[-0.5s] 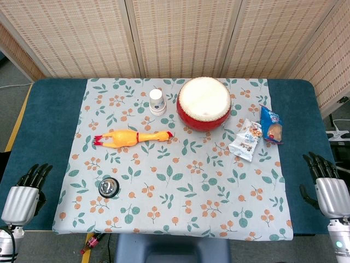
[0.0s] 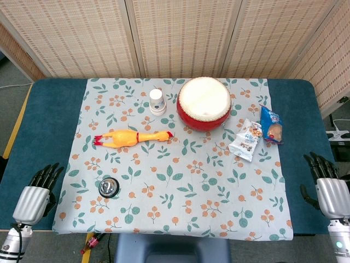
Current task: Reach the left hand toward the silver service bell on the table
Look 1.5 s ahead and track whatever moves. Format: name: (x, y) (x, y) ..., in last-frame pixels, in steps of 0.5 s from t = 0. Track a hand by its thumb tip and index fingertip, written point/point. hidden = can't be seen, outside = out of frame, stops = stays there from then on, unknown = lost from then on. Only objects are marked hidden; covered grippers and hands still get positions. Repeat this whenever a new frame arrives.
left robot hand: (52, 194)/(63, 168) (86, 192)/(99, 168) (108, 197)/(122, 176) (110, 196)/(124, 176)

